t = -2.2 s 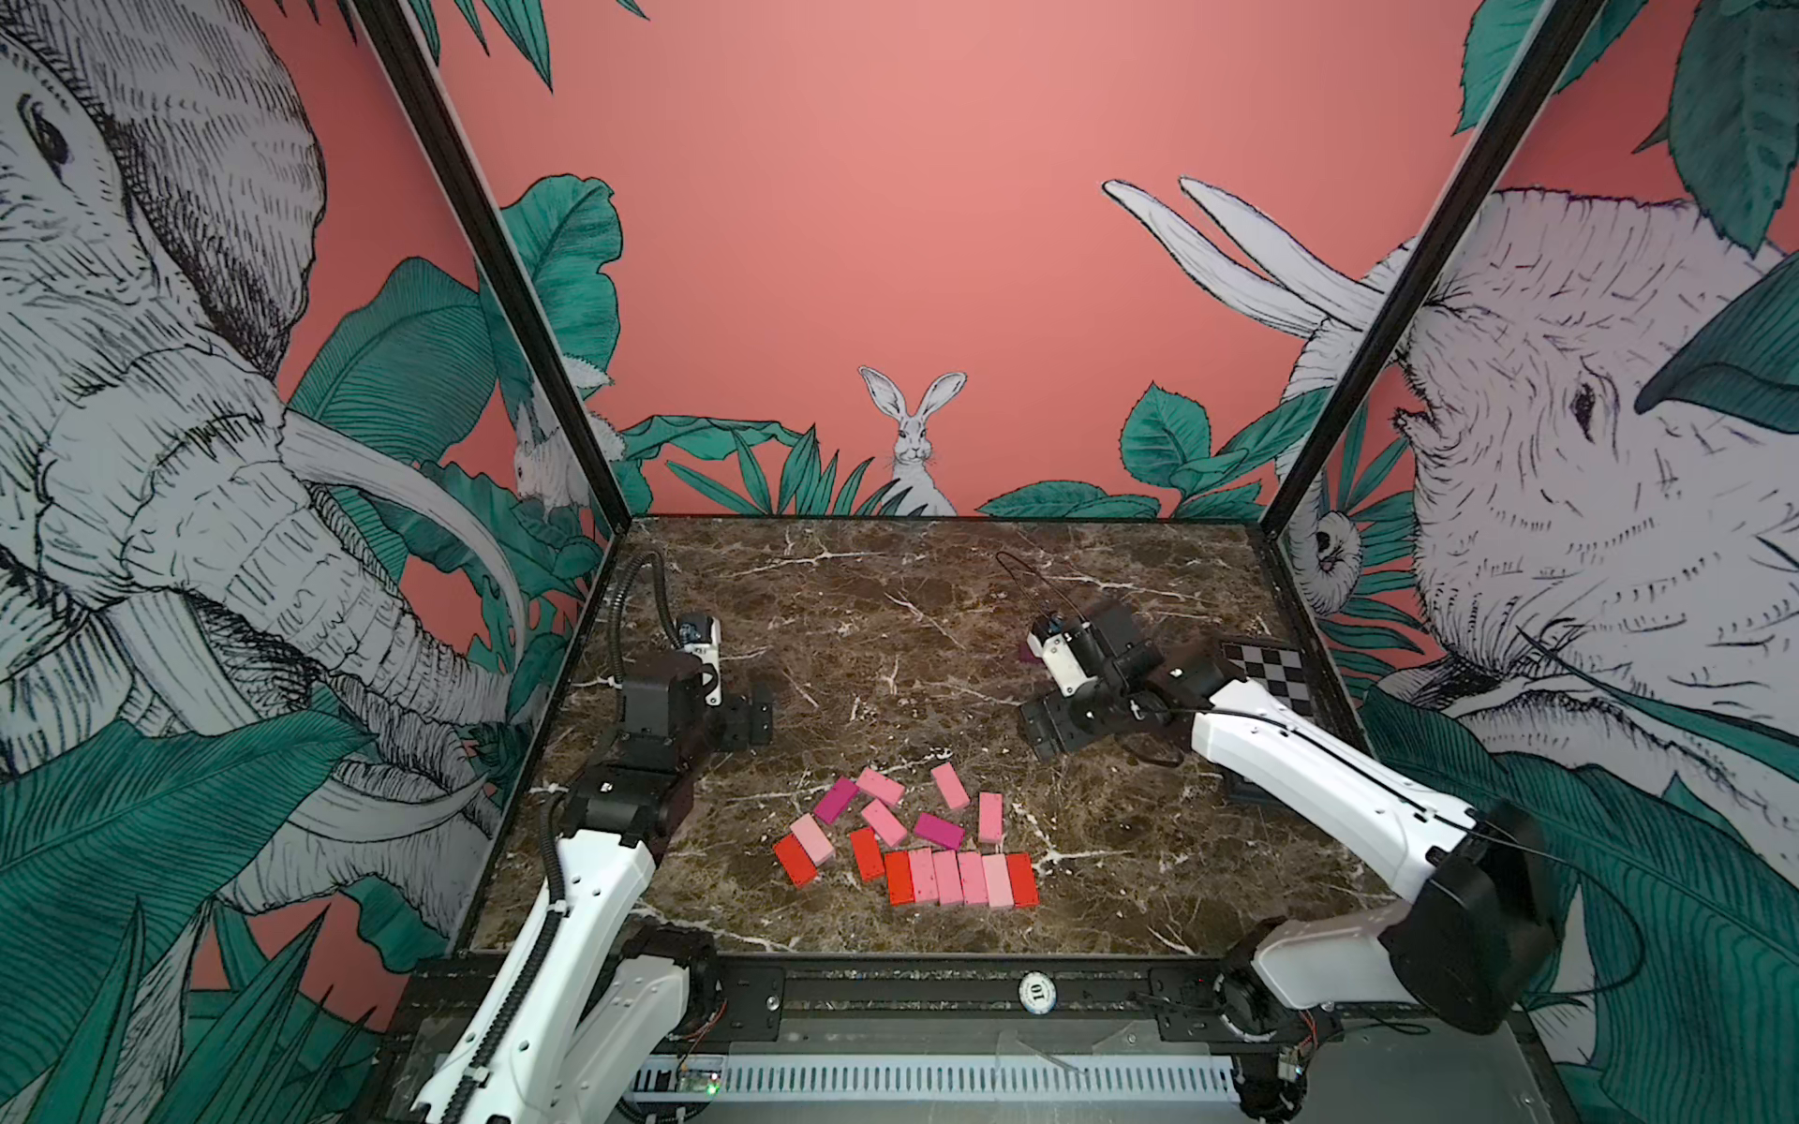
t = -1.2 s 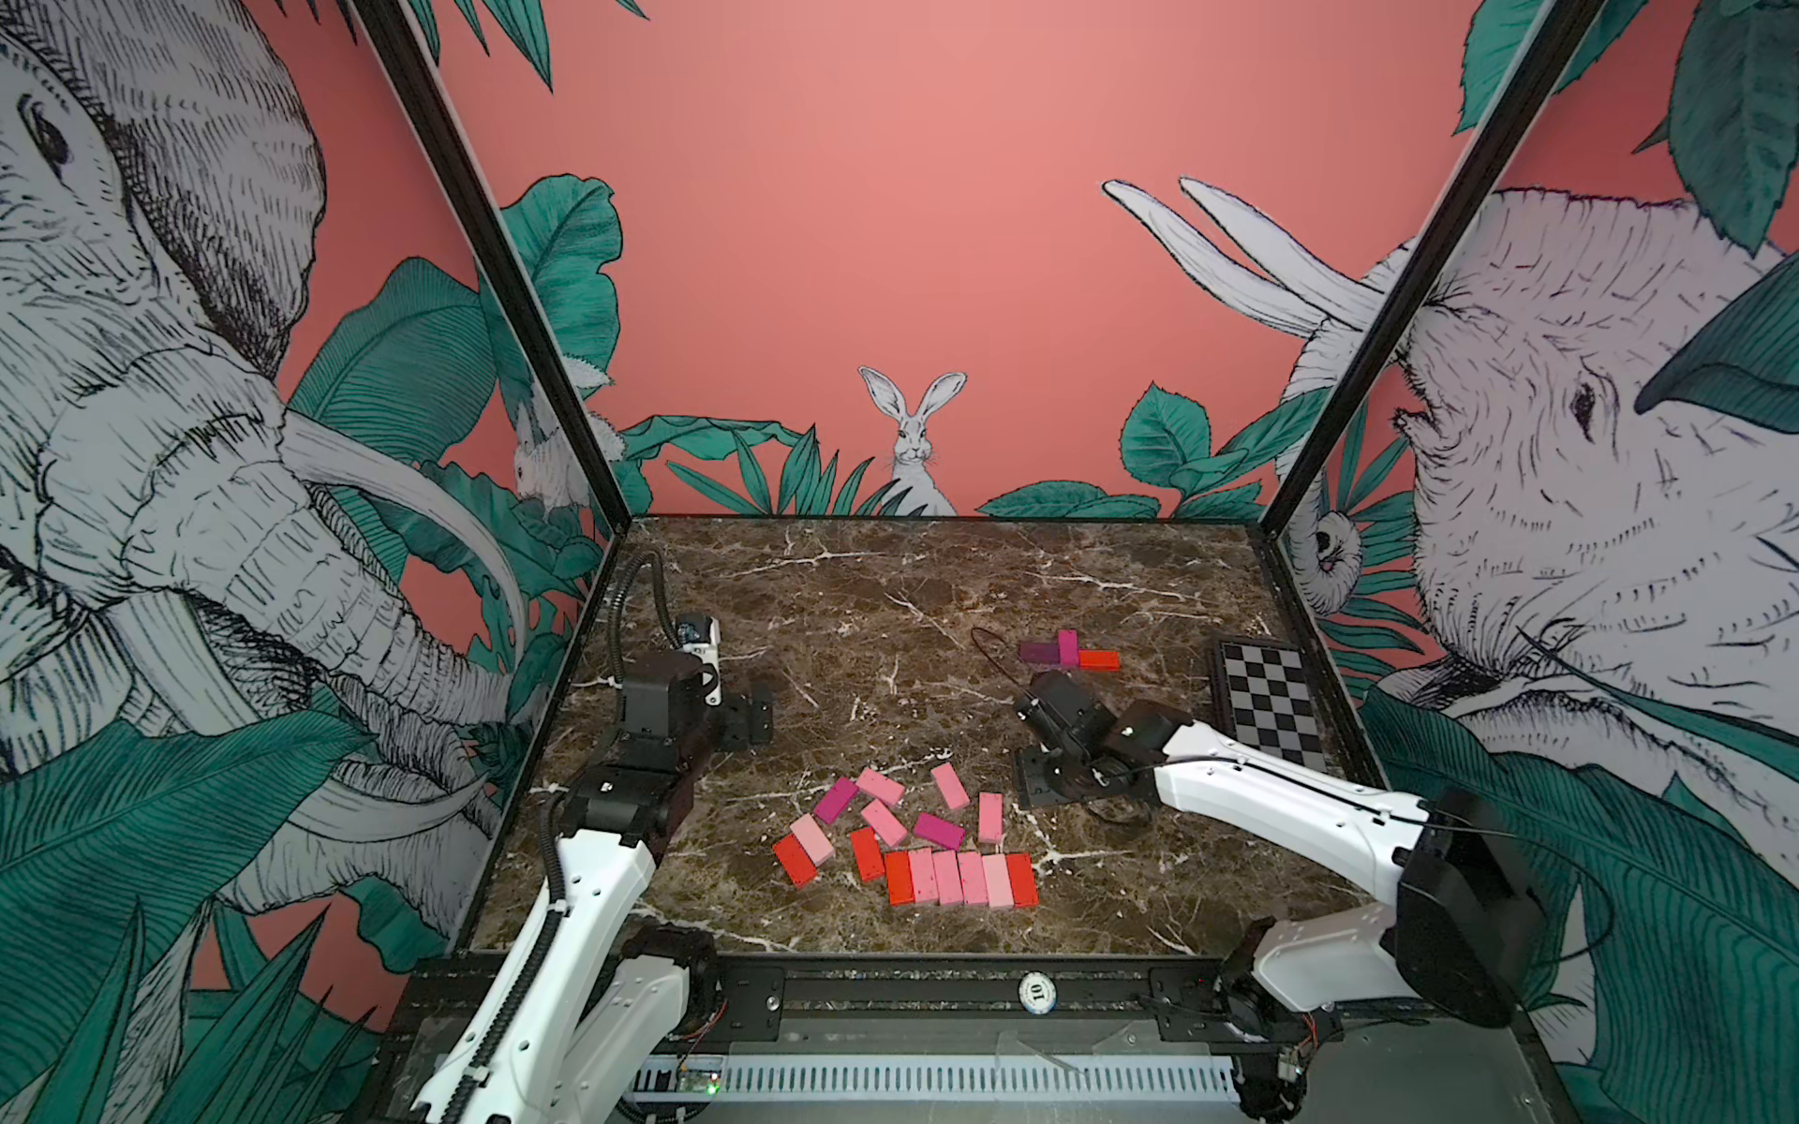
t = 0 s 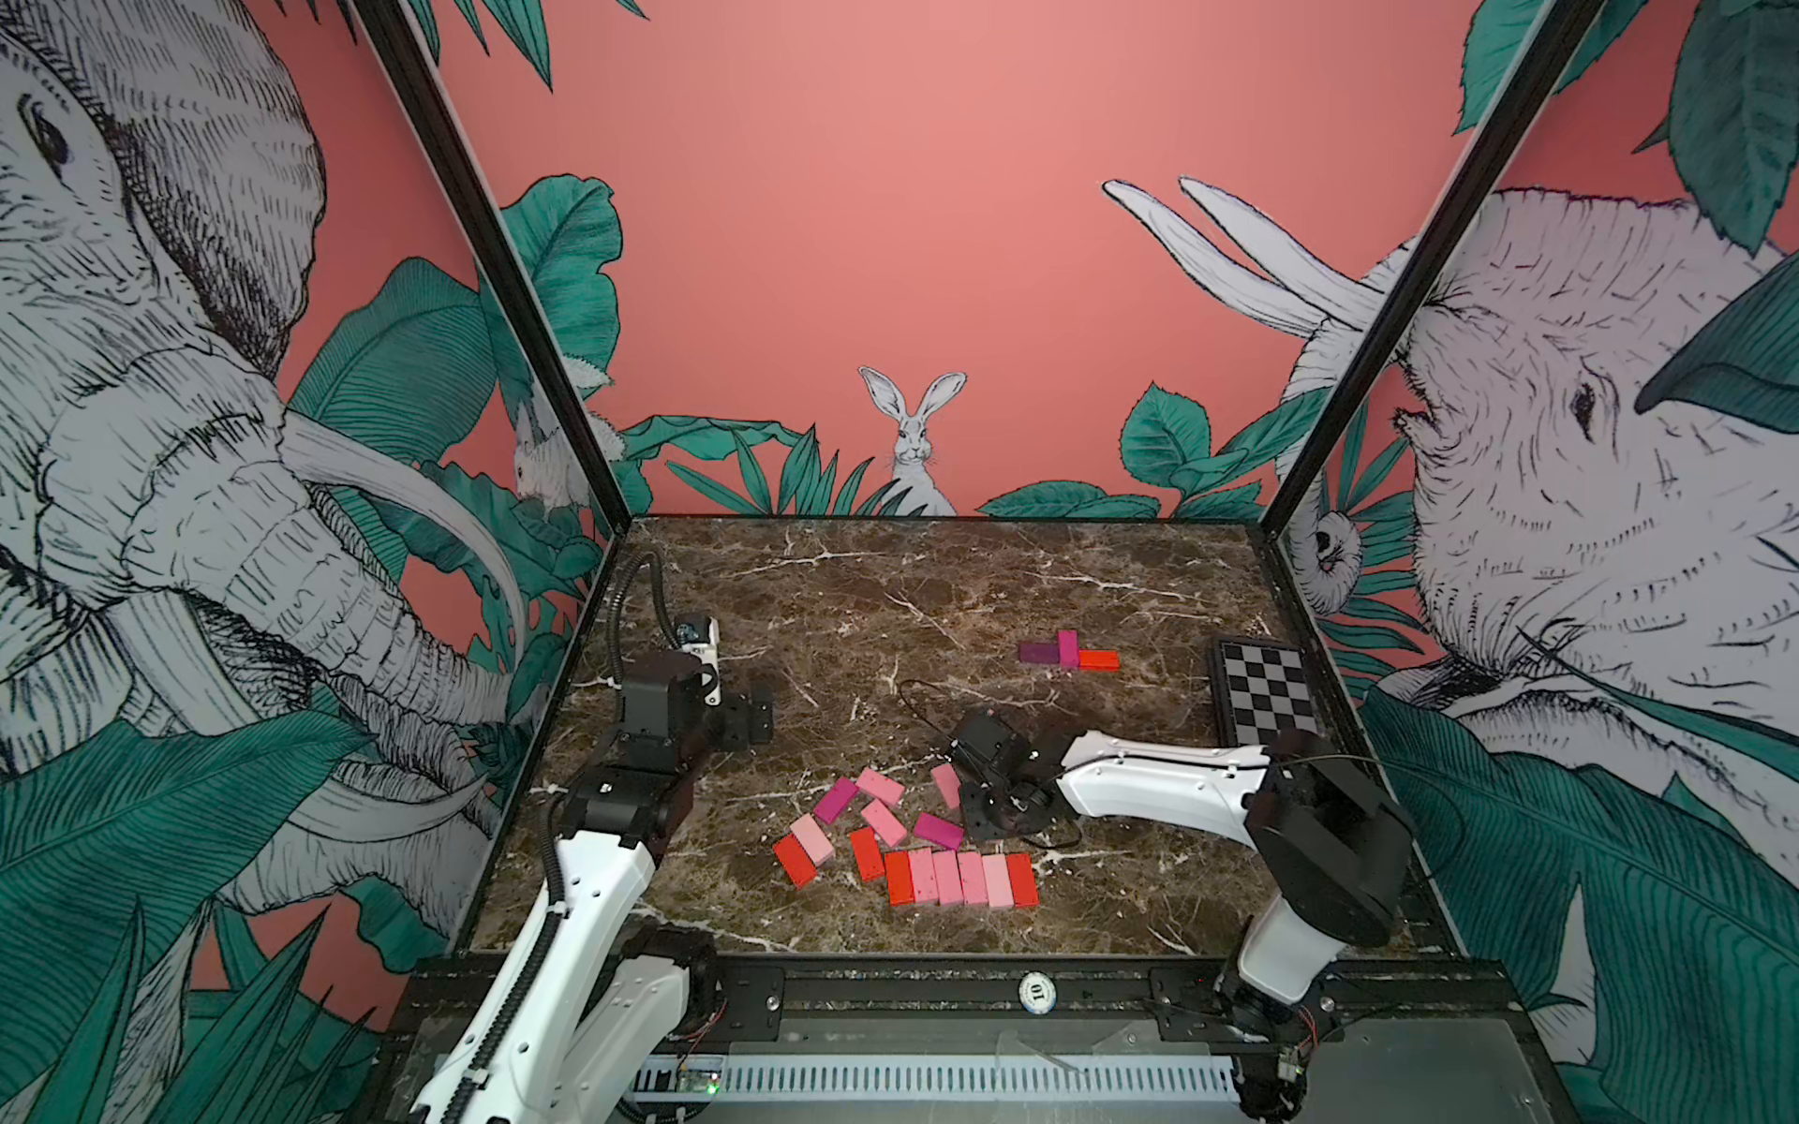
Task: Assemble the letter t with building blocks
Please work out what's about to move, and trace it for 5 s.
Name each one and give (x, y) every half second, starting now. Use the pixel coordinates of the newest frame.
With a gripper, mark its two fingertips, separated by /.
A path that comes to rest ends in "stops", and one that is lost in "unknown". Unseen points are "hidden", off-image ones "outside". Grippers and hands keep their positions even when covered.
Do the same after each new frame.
light pink block: (989, 818) hidden hidden hidden hidden hidden hidden hidden (1074, 691) stops
robot's right gripper: (969, 825)/(1001, 820) (975, 828)/(1001, 823) (1000, 818)/(1019, 811) (1048, 753)/(1066, 748) (1081, 692)/(1099, 688) (1075, 686)/(1092, 685) (1067, 691)/(1084, 691) stops

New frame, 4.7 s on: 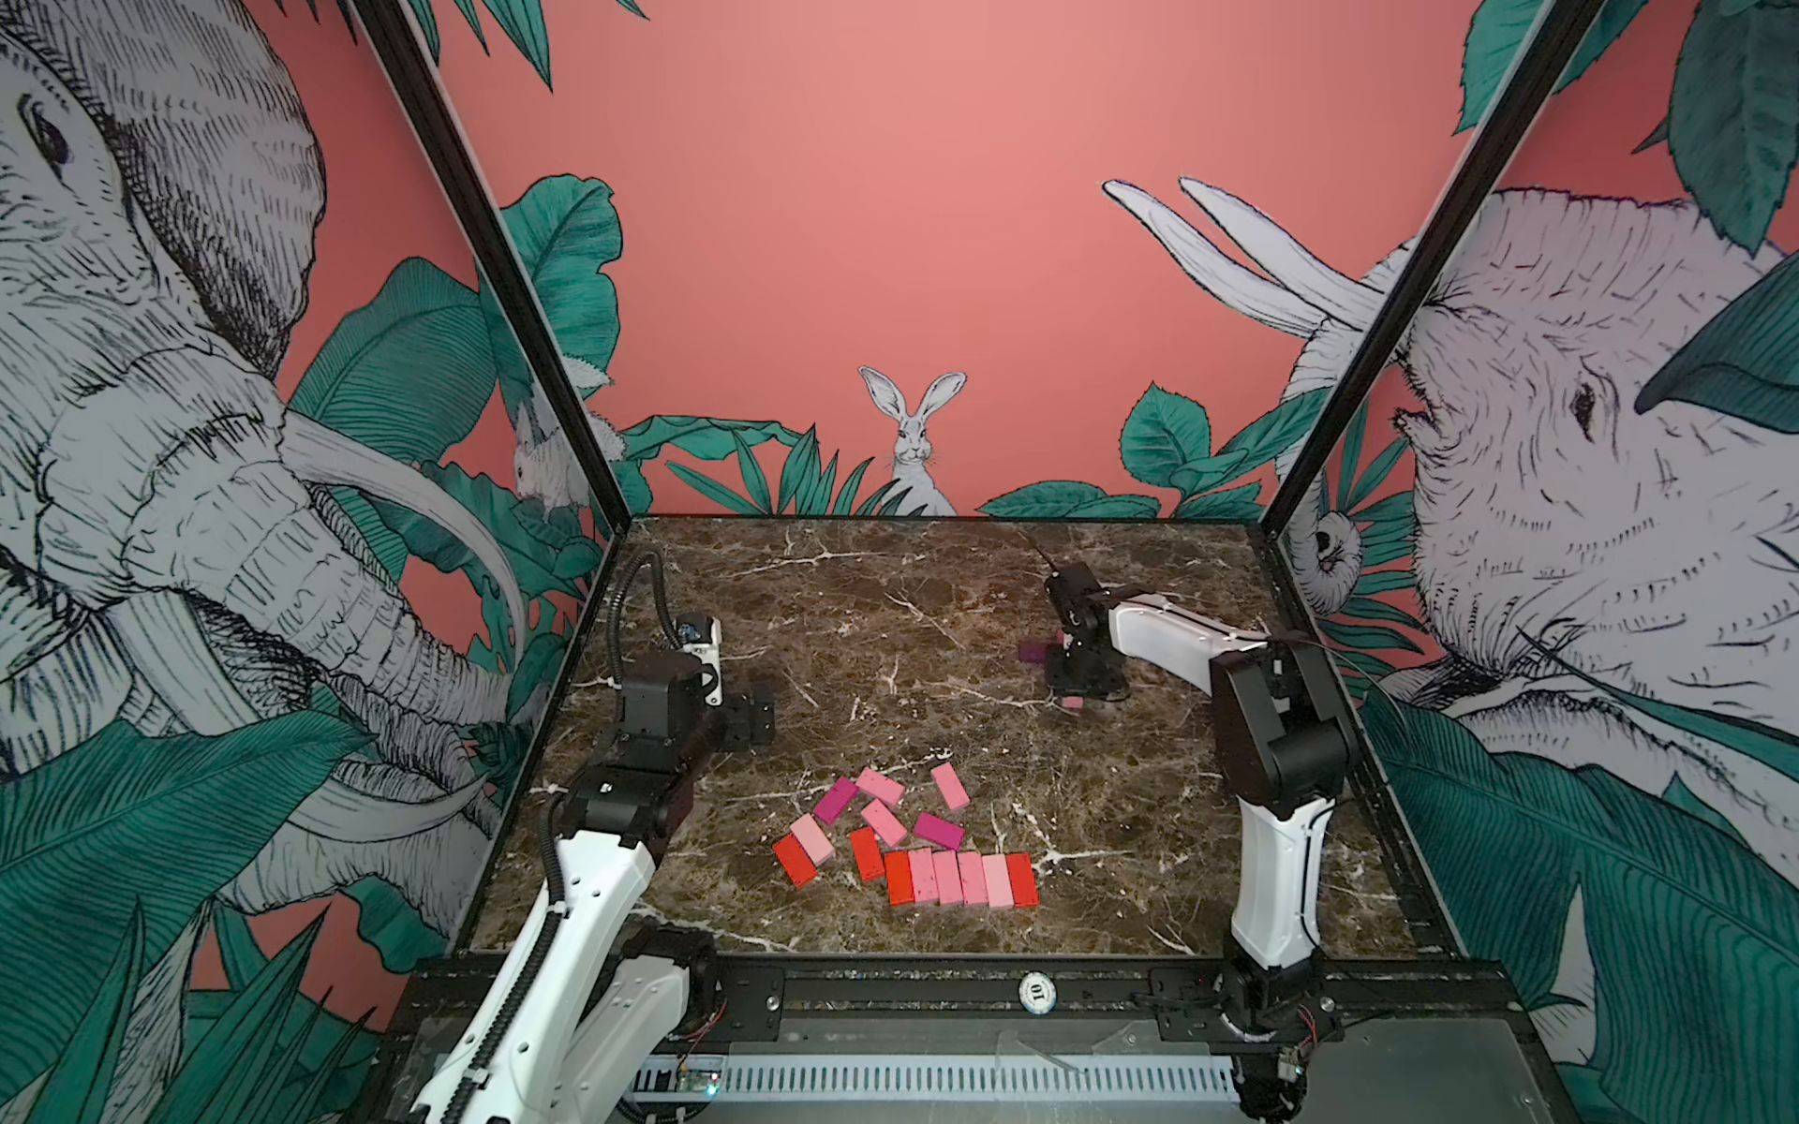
red block: (1023, 880) (1023, 880) (1023, 880) (1023, 880) (1023, 880) (1023, 880) (1023, 880) (1024, 880) (1035, 884) (1056, 889) (1060, 888)
robot's right gripper: (1060, 692)/(1079, 693) (1059, 689)/(1079, 690) (1059, 688)/(1079, 690) (1052, 686)/(1084, 689) (1044, 691)/(1101, 695) (1069, 737)/(1123, 735) (1061, 859)/(1094, 853) (1009, 867)/(1035, 862) (1016, 872)/(1040, 865) (1044, 892)/(1076, 881) (1052, 895)/(1072, 889)

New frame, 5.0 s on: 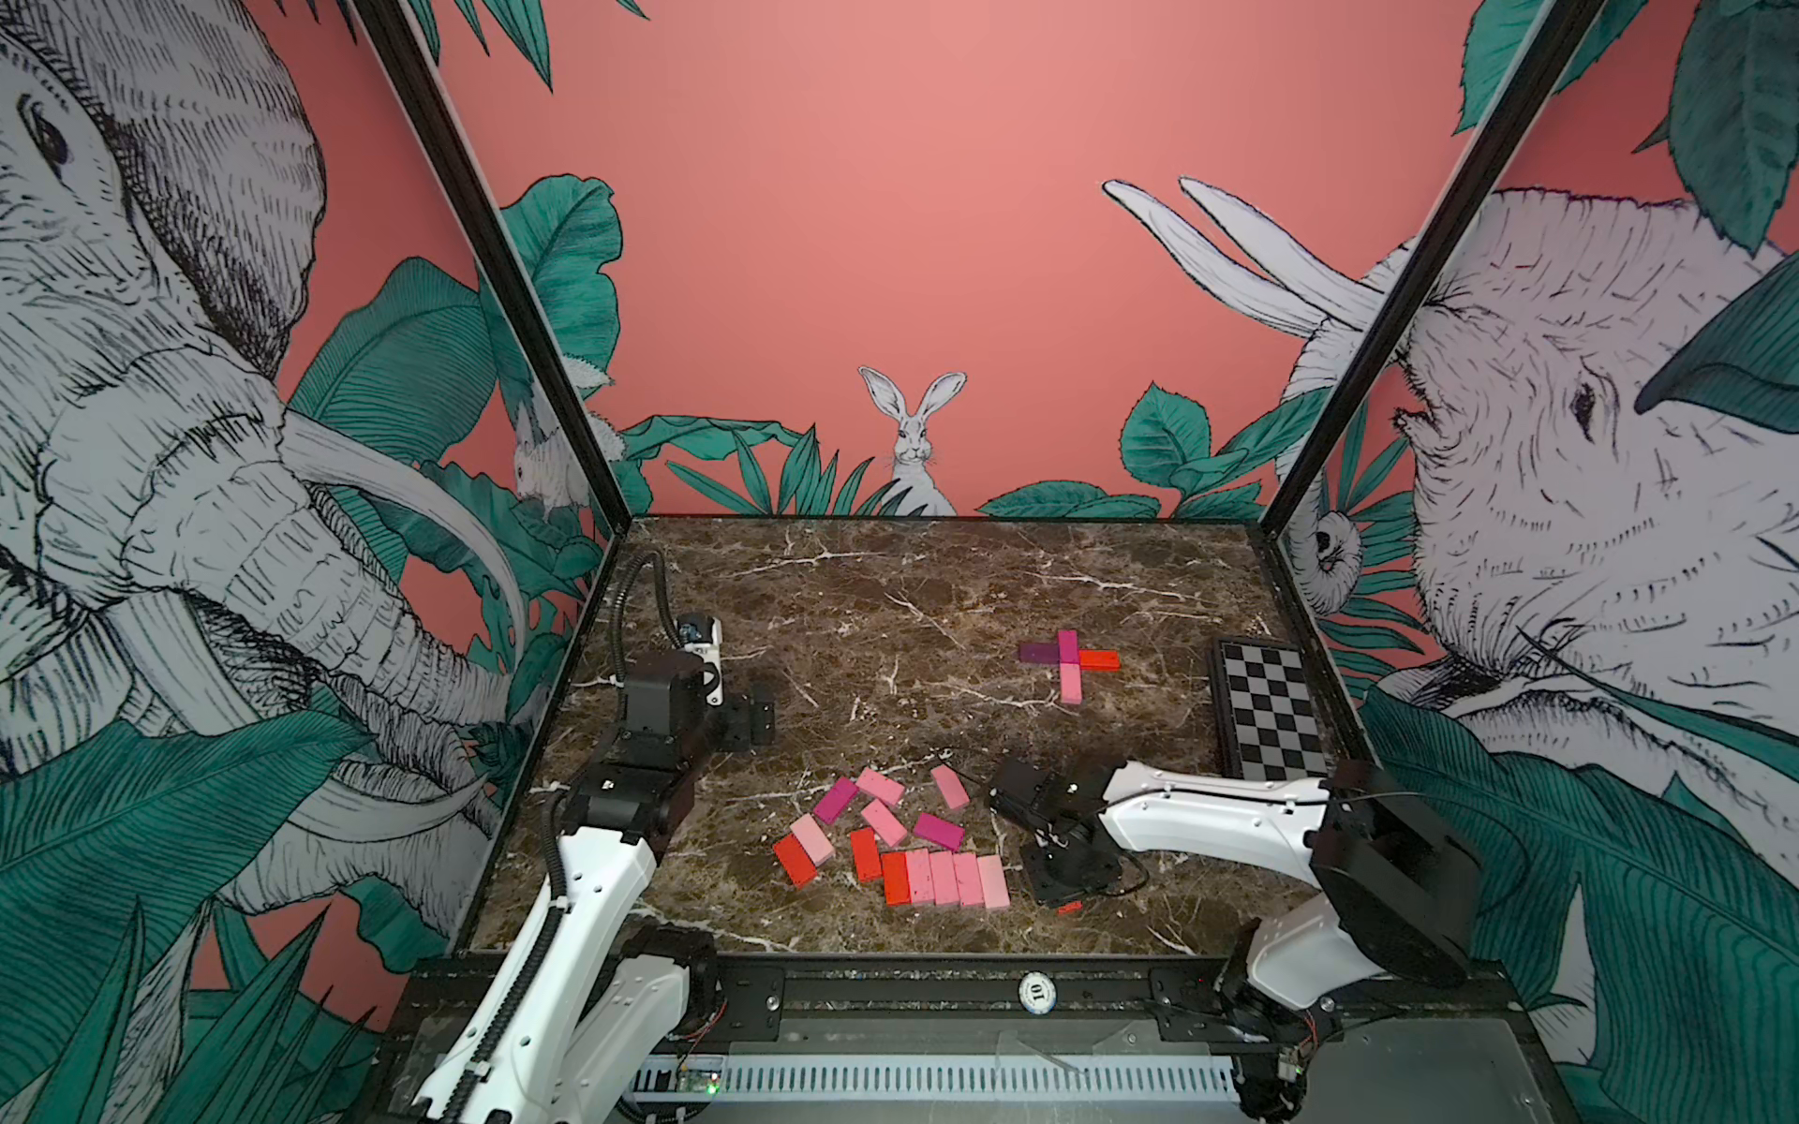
red block: (1060, 888) (1040, 818) (1056, 776) (1069, 741) (1071, 737) (1071, 731) stops
robot's right gripper: (1052, 894)/(1071, 888) (1029, 823)/(1048, 818) (1048, 765)/(1067, 763) (1060, 746)/(1078, 746) (1064, 742)/(1082, 743) (1062, 735)/(1080, 735) (1062, 732)/(1079, 733) (1061, 724)/(1078, 725) stops

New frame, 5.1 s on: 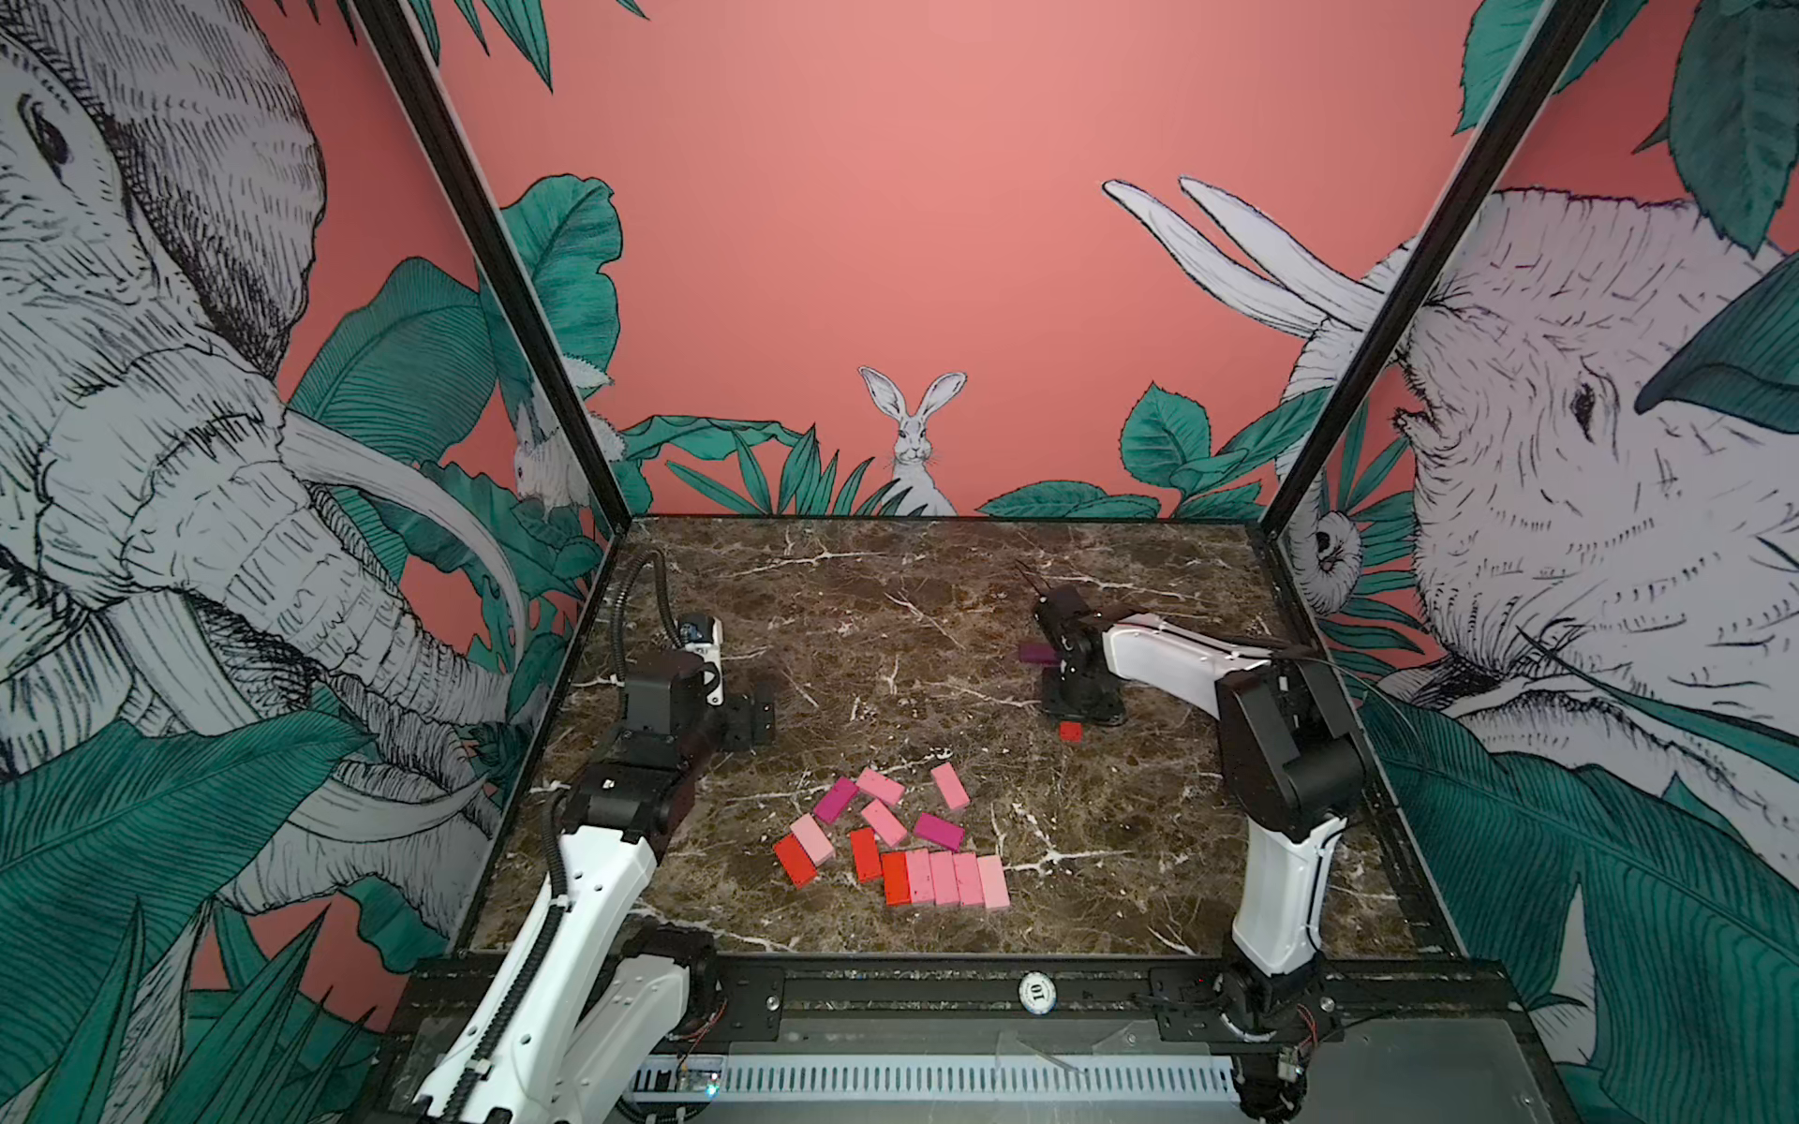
robot's right gripper: (1060, 717)/(1086, 719) (1060, 717)/(1085, 718) (1060, 717)/(1084, 717) (1056, 724)/(1100, 723) (1072, 731)/(1118, 727) (1037, 867)/(1066, 858) (990, 883)/(1015, 872) (982, 885)/(1006, 874) (1001, 886)/(1024, 876) (1020, 886)/(1039, 874) (1033, 829)/(1047, 817)

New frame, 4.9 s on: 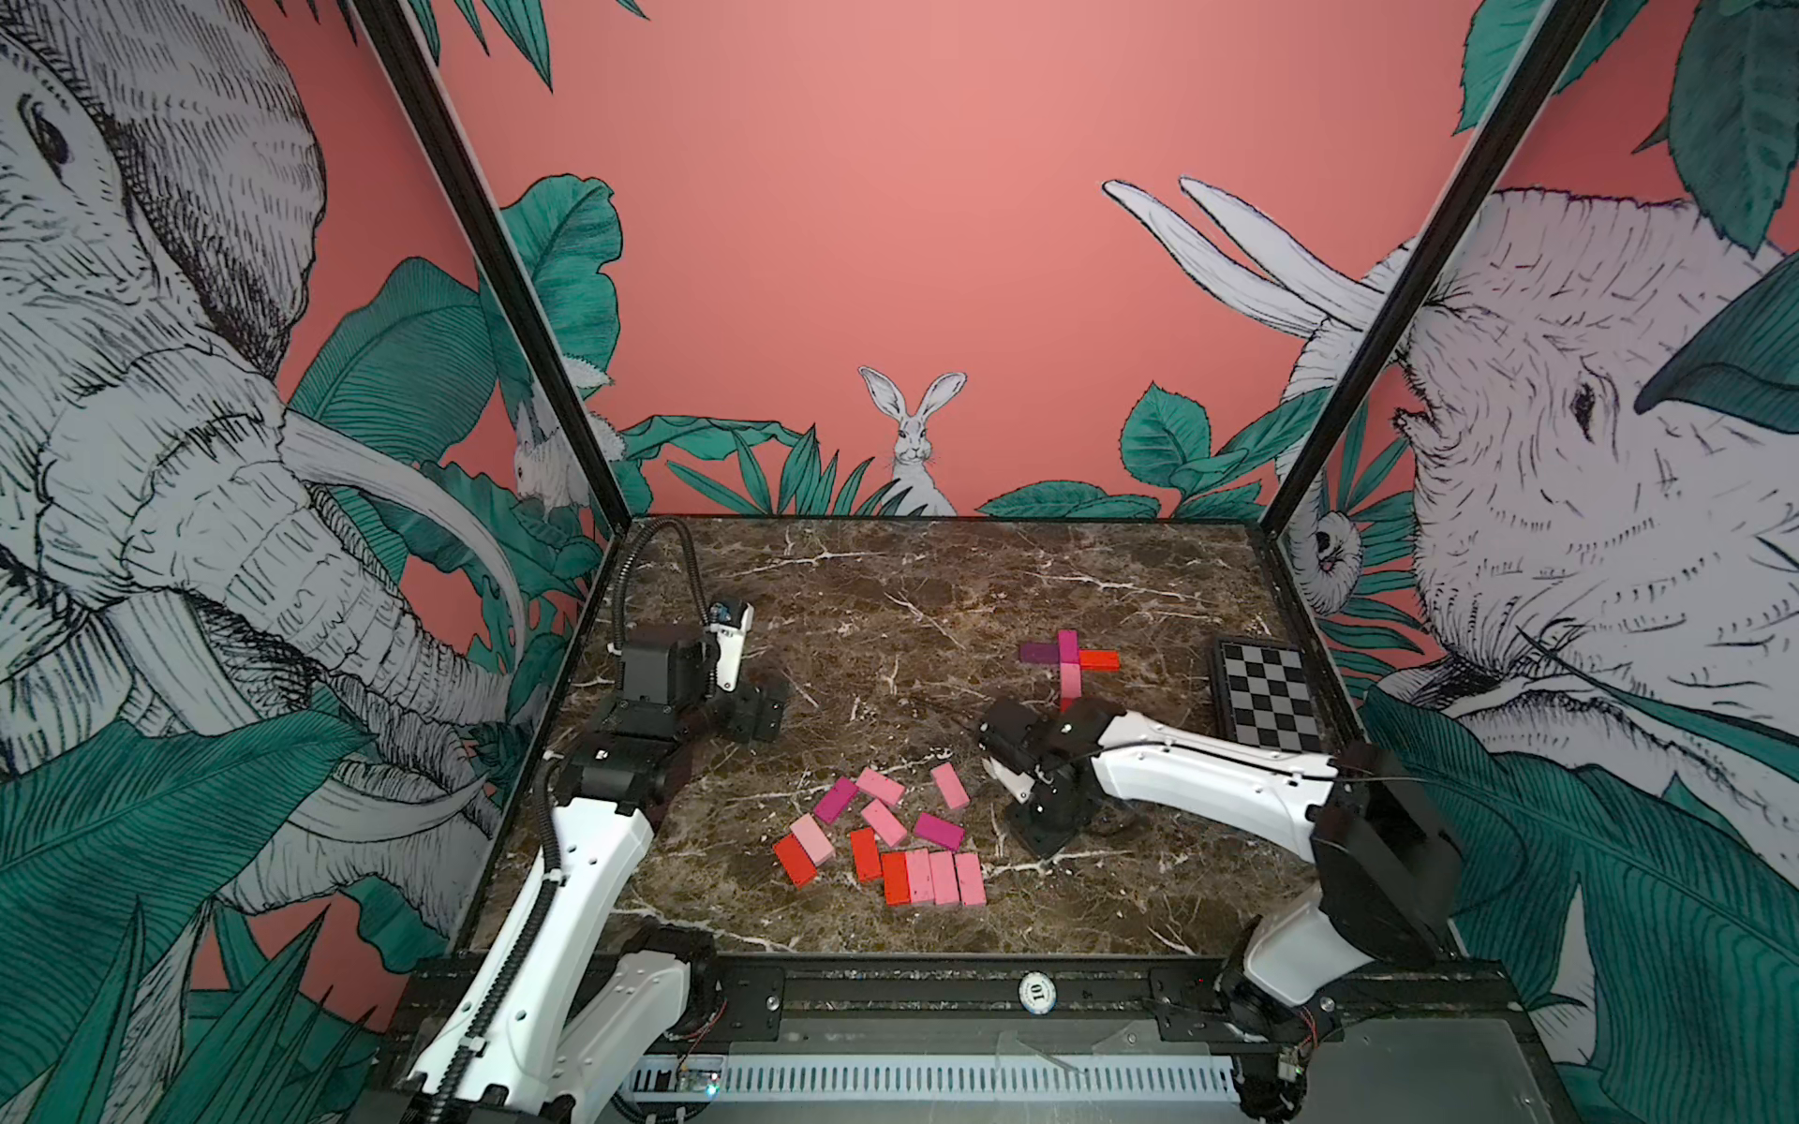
robot's right gripper: (1034, 846)/(1048, 835) (1073, 747)/(1081, 729) (1106, 740)/(1107, 721) (1114, 735)/(1111, 718) (1110, 731)/(1108, 716) (1110, 732)/(1109, 716) (1110, 740)/(1109, 725) stops

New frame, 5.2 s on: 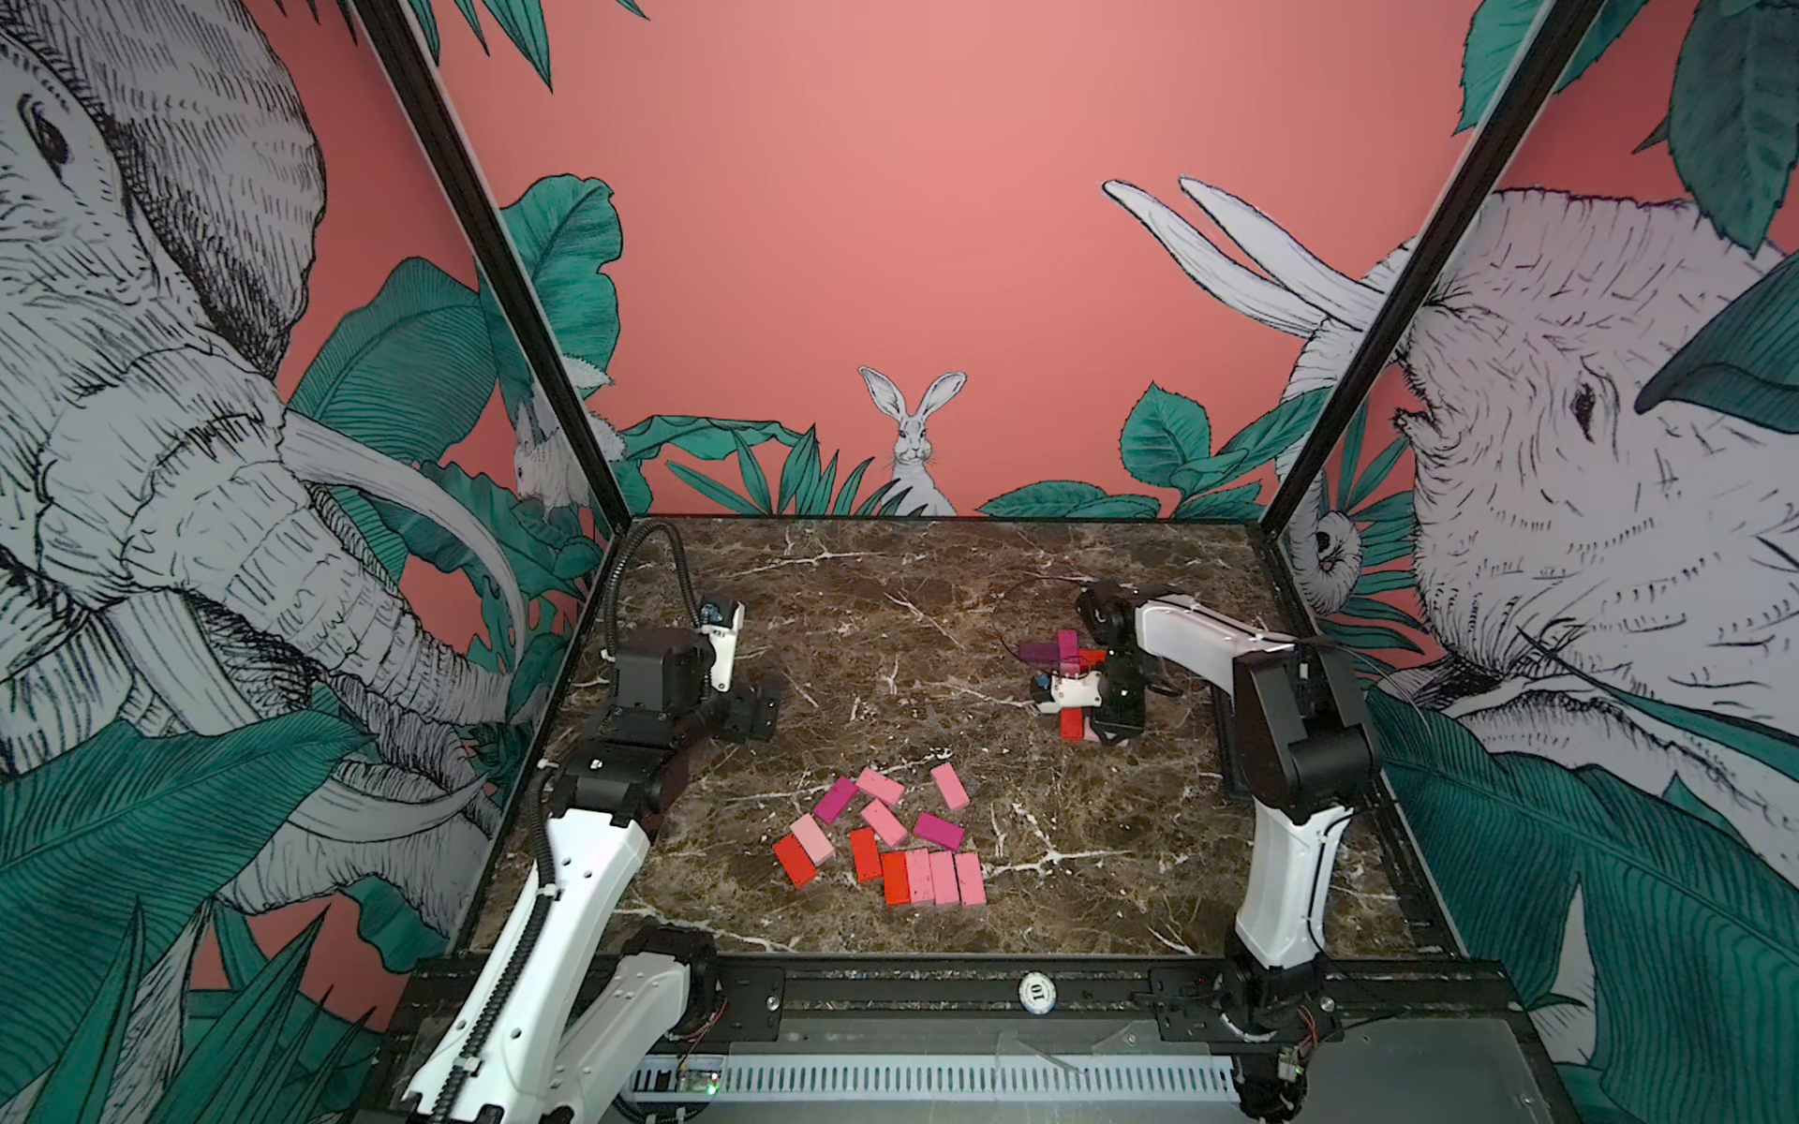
robot's right gripper: (1107, 745)/(1107, 726) (1105, 742)/(1105, 727) (1104, 745)/(1103, 729) (1104, 745)/(1104, 729) (1105, 752)/(1105, 722) (1106, 761)/(1106, 704) (1104, 687)/(1131, 627) (1097, 656)/(1151, 619) (1084, 673)/(1144, 647) (1038, 742)/(1082, 720) (959, 784)/(992, 764)

